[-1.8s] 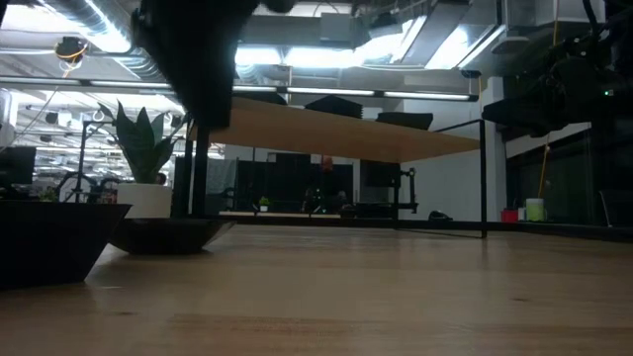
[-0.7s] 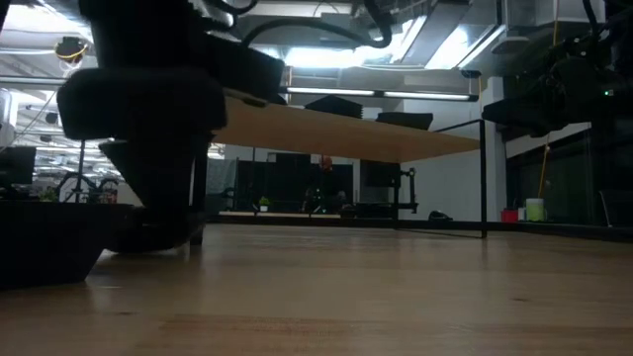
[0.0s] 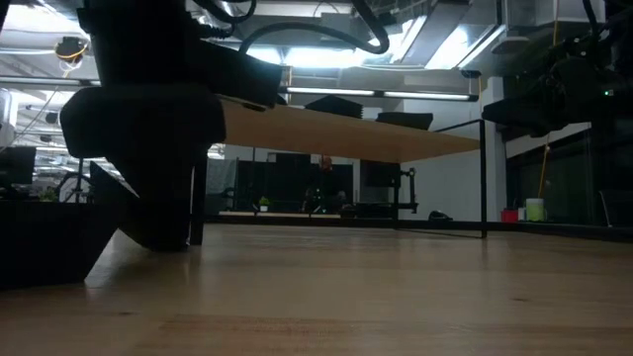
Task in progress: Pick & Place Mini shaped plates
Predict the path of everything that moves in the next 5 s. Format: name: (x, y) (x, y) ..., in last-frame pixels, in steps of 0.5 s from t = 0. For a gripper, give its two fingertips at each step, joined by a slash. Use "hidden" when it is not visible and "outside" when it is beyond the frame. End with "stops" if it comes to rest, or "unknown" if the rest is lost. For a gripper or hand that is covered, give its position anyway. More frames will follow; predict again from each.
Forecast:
black round mini plate: (143, 206) (170, 185) (231, 183) (321, 143) (350, 49) (354, 6) (322, 5) (305, 32) (257, 55) (255, 81) (253, 83)
robot's left gripper: (181, 240)/(181, 240) (215, 203)/(215, 203) (275, 190)/(275, 190) (366, 130)/(367, 130) (392, 20)/(392, 20) outside outside (335, 19)/(335, 19) (292, 47)/(292, 47) (290, 72)/(290, 72) (286, 75)/(287, 75)

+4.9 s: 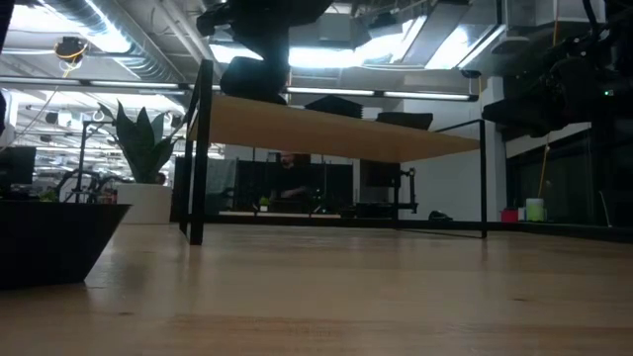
black round mini plate: (253, 80) (254, 97) (254, 96) (253, 96) (253, 96) (253, 96) (253, 97) (260, 91) (267, 85) (257, 101) (257, 101)
robot's left gripper: (287, 74)/(287, 74) (281, 76)/(292, 76) (273, 73)/(282, 76) (239, 73)/(246, 73) (240, 75)/(241, 75) (237, 83)/(237, 83) (246, 100)/(246, 100) (258, 98)/(258, 98) (293, 86)/(293, 86) (277, 97)/(277, 97) (290, 85)/(290, 85)

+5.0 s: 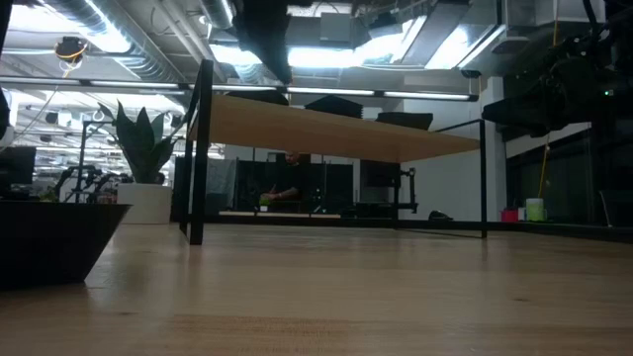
black angular mini plate: (38, 243) (38, 243) (38, 243) (38, 243) (38, 243) (38, 243) (38, 243) (38, 243) (38, 243) (42, 244) (50, 245)
robot's left gripper: (290, 85)/(290, 85) (281, 41)/(281, 41) (177, 5)/(177, 5) outside outside outside outside outside outside outside outside

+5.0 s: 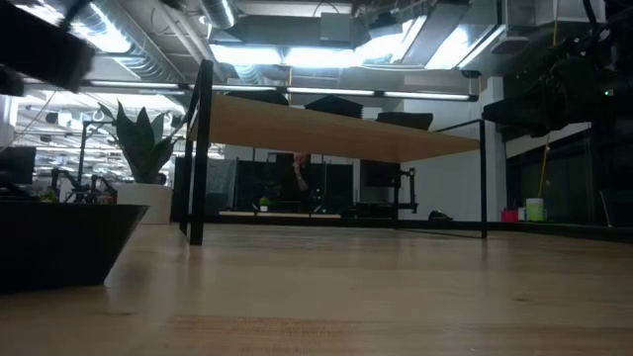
glossy black rounded mini plate: hidden hidden hidden (36, 208) (36, 208) (36, 208) (36, 208) (36, 208) (36, 208) (37, 208) (49, 207)
robot's left gripper: outside (56, 180)/(56, 180) (126, 115)/(126, 115) (123, 132)/(122, 129) (154, 141)/(157, 136) (128, 144)/(132, 142) (58, 180)/(65, 179) (31, 176)/(36, 178) (26, 202)/(29, 206) stops

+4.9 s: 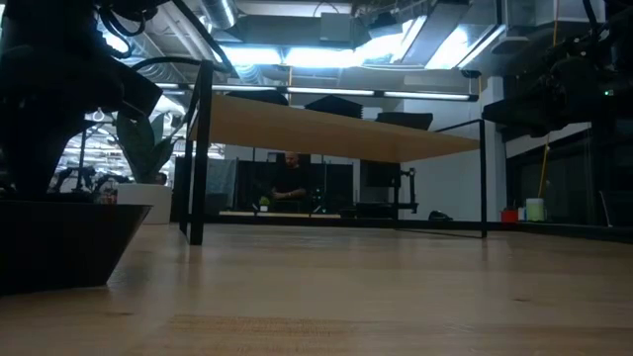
glossy black rounded mini plate: (42, 211) (81, 192) (117, 172) (137, 122) (173, 45) (226, 15) (248, 49) (254, 80) (256, 93) (256, 98) (256, 99)
robot's left gripper: (29, 204)/(30, 204) (64, 186)/(64, 186) (116, 147)/(116, 147) (112, 123)/(112, 123) (160, 25)/(160, 25) (205, 2)/(206, 2) (225, 55)/(225, 55) (230, 79)/(231, 78) (228, 80)/(233, 77) (227, 79)/(239, 72) (236, 67)/(247, 61)

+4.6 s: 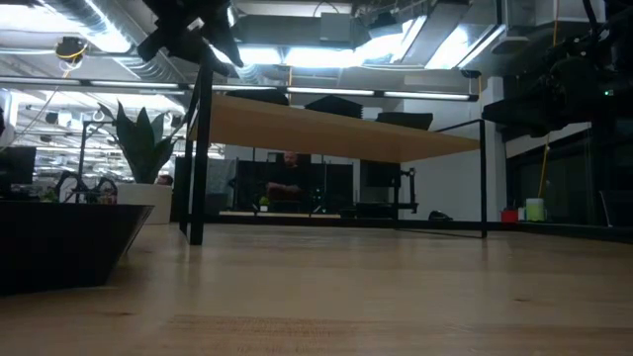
glossy black faceted mini plate: (84, 233) (84, 233) (84, 233) (84, 233) (84, 233) (84, 233) (84, 233) (83, 234) (85, 229) (113, 204) (184, 152)
robot's left gripper: (231, 74)/(243, 67) (235, 66)/(246, 59) (236, 56)/(246, 48) (239, 27)/(245, 7) (174, 74)/(172, 46) (130, 149)/(129, 133) (107, 173)/(105, 166) (79, 215)/(76, 214) (70, 217)/(68, 217) (81, 206)/(81, 206) (172, 104)/(172, 104)

